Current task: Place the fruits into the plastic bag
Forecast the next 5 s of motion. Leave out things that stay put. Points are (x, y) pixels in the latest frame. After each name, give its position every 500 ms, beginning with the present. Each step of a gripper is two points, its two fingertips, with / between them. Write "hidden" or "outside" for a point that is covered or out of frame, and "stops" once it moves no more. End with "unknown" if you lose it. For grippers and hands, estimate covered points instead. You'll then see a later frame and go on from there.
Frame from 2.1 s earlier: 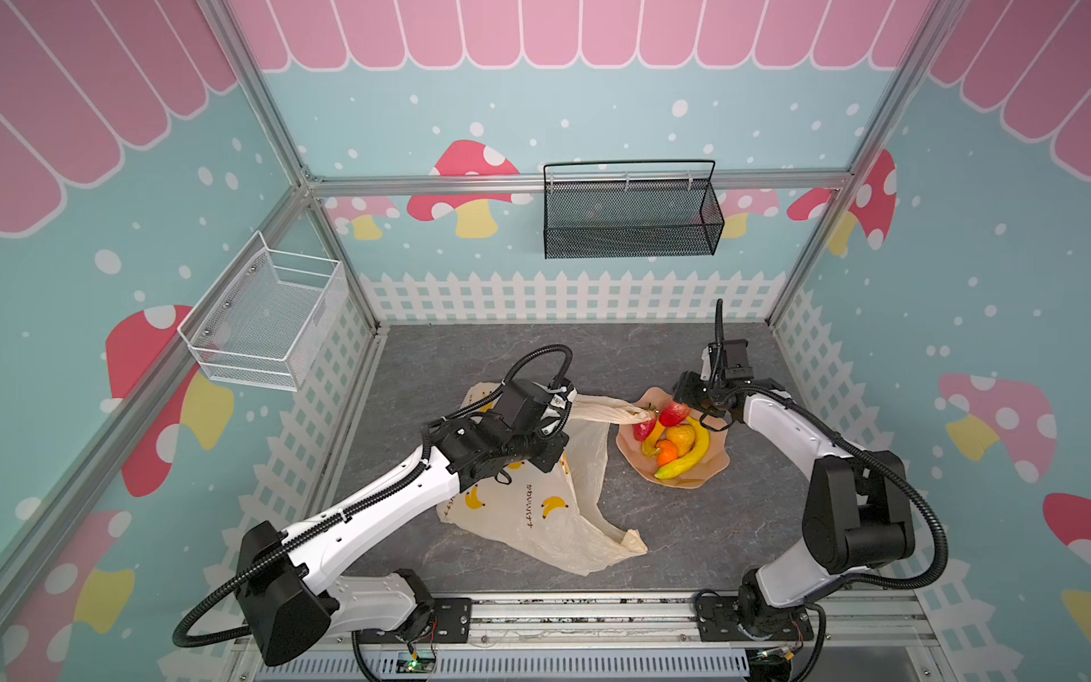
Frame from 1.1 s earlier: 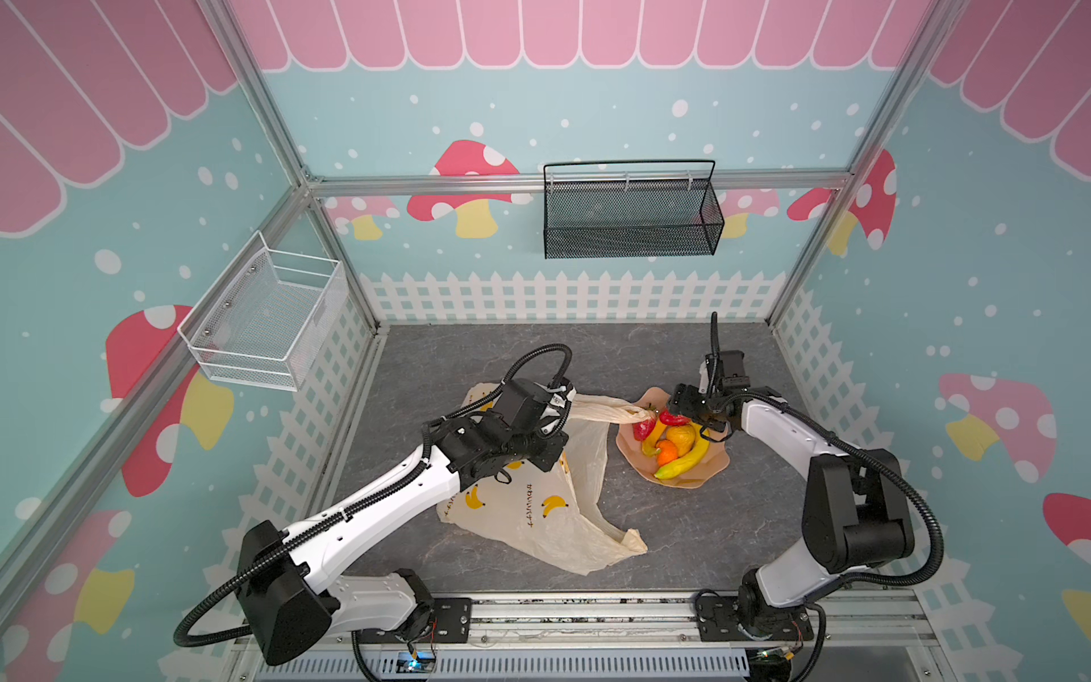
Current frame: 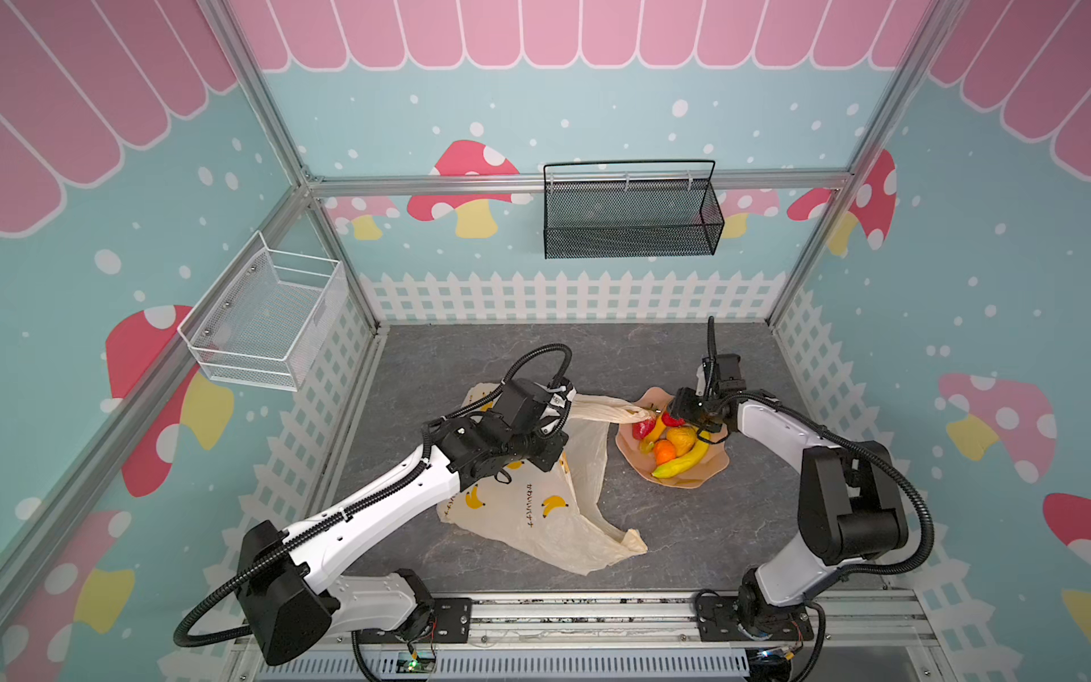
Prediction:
red strawberry: (673, 416) (676, 401) (682, 380) (663, 401) (631, 438) (602, 472) (591, 484) (582, 491) stops
robot's right gripper: (670, 407)/(692, 416) (675, 398)/(696, 407) (681, 373)/(701, 379) (658, 397)/(673, 396) (622, 436)/(635, 427) (596, 473)/(610, 463) (584, 483)/(599, 472) (564, 487)/(578, 476) (547, 486)/(563, 473) (542, 489)/(561, 471) (554, 484)/(577, 463)

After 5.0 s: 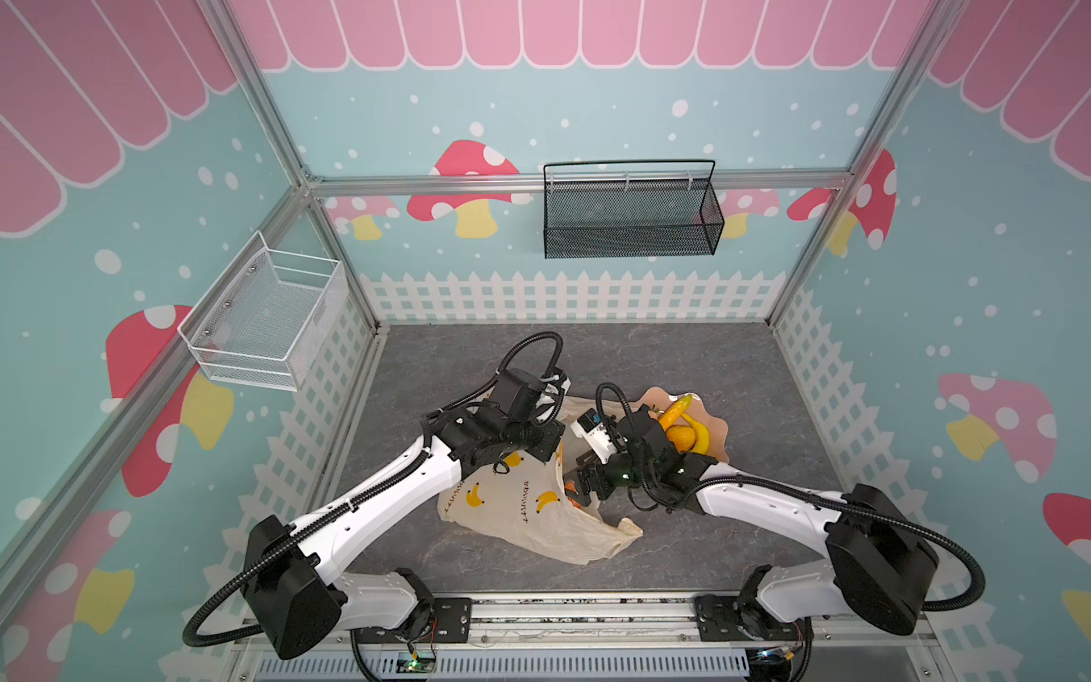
red strawberry: hidden hidden hidden (644, 428) (643, 427) (643, 426) (643, 425) (644, 420) (649, 411) (663, 406) (668, 421)
robot's right gripper: (554, 484)/(577, 463) (585, 469)/(615, 451) (622, 454)/(655, 442) (630, 441)/(659, 439) (632, 423)/(657, 425) (635, 422)/(660, 424) (635, 419)/(659, 422) (637, 417)/(655, 419) (642, 405)/(658, 407) (661, 402)/(678, 404) (662, 418)/(677, 418)

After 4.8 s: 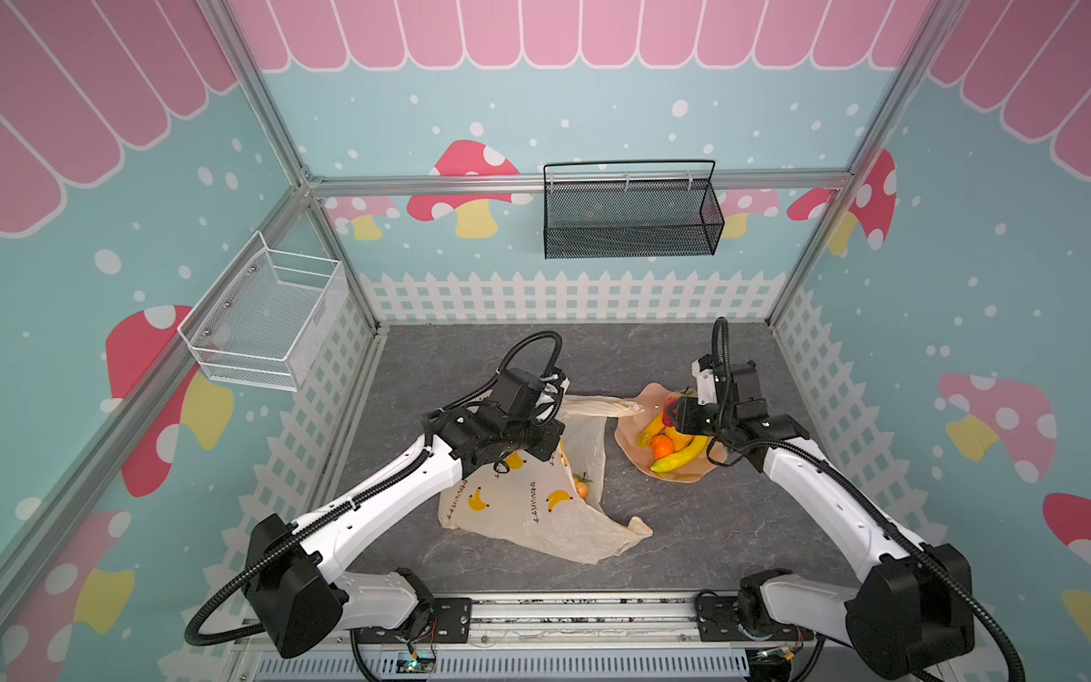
red strawberry: (673, 413) (656, 438) (632, 458) (609, 477) (592, 476) hidden hidden hidden hidden hidden hidden
robot's right gripper: (669, 410)/(686, 411) (651, 440)/(664, 437) (647, 462)/(657, 459) (606, 480)/(616, 475) (580, 480)/(590, 474) (552, 486)/(561, 480) (533, 496)/(542, 488) (530, 504)/(542, 491) (544, 498)/(565, 483) (565, 474)/(593, 459) (599, 452)/(630, 443)

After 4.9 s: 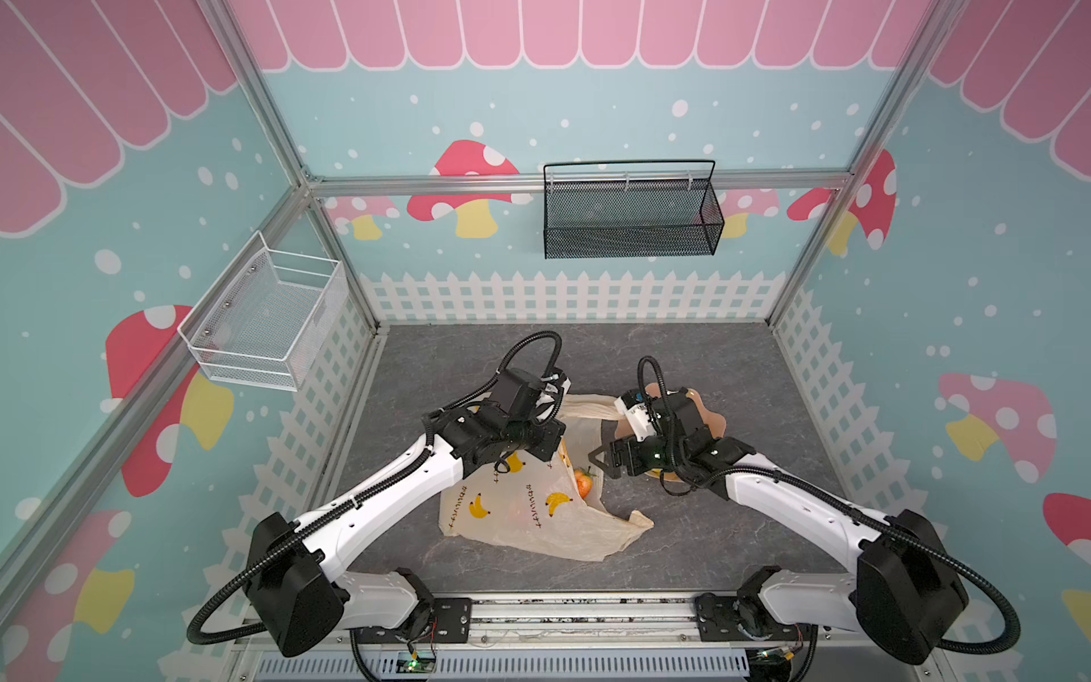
small orange: hidden hidden hidden hidden (661, 447) (661, 445) (661, 445) (665, 426) (660, 420) (650, 424) (637, 445)
robot's right gripper: (591, 456)/(621, 446) (617, 449)/(649, 444) (641, 443)/(672, 444) (650, 446)/(678, 444) (653, 447)/(676, 445) (652, 446)/(674, 444) (654, 447)/(671, 445) (656, 425)/(672, 424) (660, 415)/(677, 414) (641, 422)/(655, 420) (633, 440)/(645, 436)

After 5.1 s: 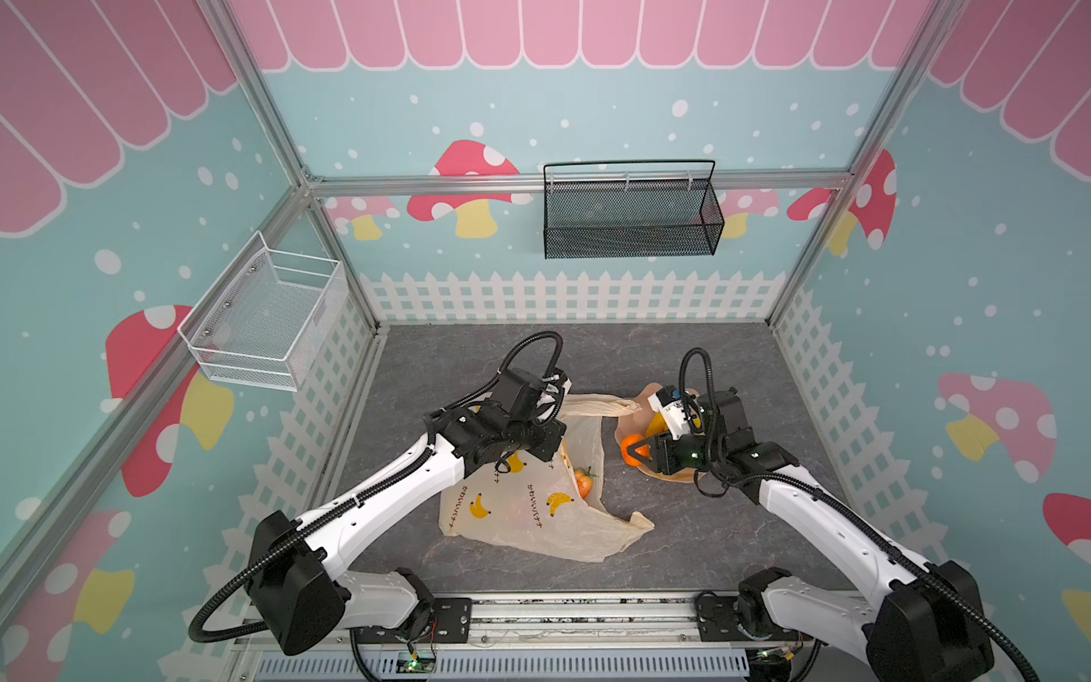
small orange: (634, 450) (605, 479) (592, 484) hidden hidden hidden hidden hidden hidden hidden hidden
robot's right gripper: (629, 450)/(639, 446) (600, 480)/(610, 473) (578, 487)/(587, 480) (541, 493)/(549, 486) (531, 508)/(545, 495) (537, 506)/(555, 490) (556, 493)/(577, 476) (583, 477)/(607, 462) (629, 454)/(659, 451) (660, 445)/(693, 447) (666, 436)/(697, 438)

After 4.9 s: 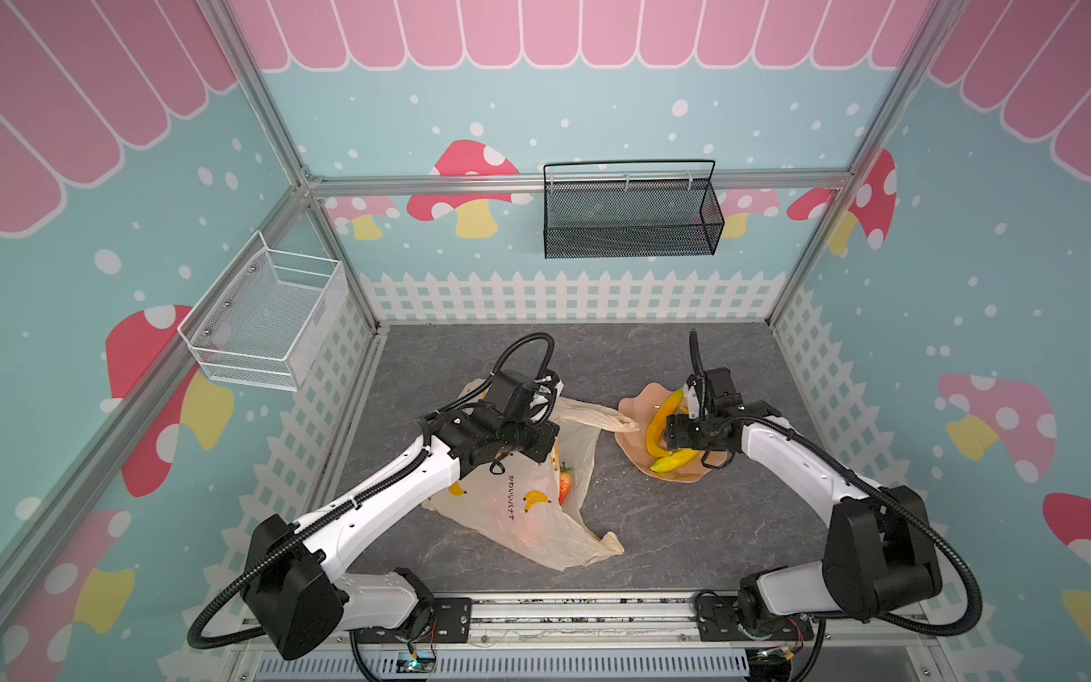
yellow mango: (678, 433) (678, 433) (677, 433) (678, 425) (680, 418) (682, 401) (661, 399) (636, 433) (600, 483) (583, 485) (569, 477)
robot's right gripper: (666, 436)/(697, 438) (666, 430)/(695, 432) (665, 433)/(694, 434) (668, 432)/(693, 432) (672, 413)/(696, 414) (673, 400)/(697, 400) (652, 400)/(671, 397) (627, 435)/(642, 427) (594, 488)/(608, 475) (579, 495)/(593, 483) (548, 477)/(561, 466)

